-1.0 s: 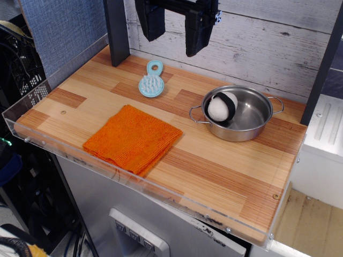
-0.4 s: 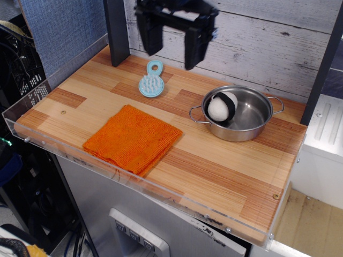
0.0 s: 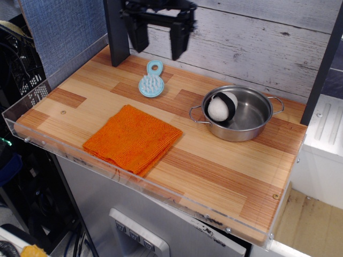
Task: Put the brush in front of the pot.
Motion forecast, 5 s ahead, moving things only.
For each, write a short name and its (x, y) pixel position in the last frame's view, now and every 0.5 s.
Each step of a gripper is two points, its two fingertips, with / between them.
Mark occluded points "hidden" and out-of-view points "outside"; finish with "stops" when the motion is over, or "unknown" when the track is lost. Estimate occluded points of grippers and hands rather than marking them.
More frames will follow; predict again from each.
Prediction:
light blue brush: (152, 80) (152, 80) (152, 80) (152, 79) (151, 76) (145, 47) (169, 92) (185, 140) (222, 185) (231, 187) (229, 167)
black robot gripper: (141, 51)/(176, 58) (132, 71)/(164, 78) (133, 83)/(164, 89) (141, 82)/(166, 86) (146, 73)/(162, 76) (140, 44)/(158, 48) (165, 87)/(185, 93) (178, 135)/(200, 143) (213, 180)/(236, 190) (222, 183)/(245, 193) (219, 164)/(242, 172)

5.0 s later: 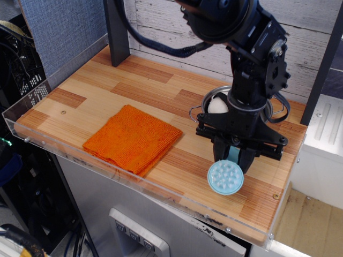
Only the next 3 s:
light blue brush: (229, 167) (228, 169) (229, 175) stops
black robot gripper: (219, 164)/(242, 172) (215, 162)/(243, 172) (207, 146)/(252, 162) (187, 82)/(234, 94) (156, 40)/(196, 49) (146, 32)/(183, 41) (145, 32)/(182, 41)

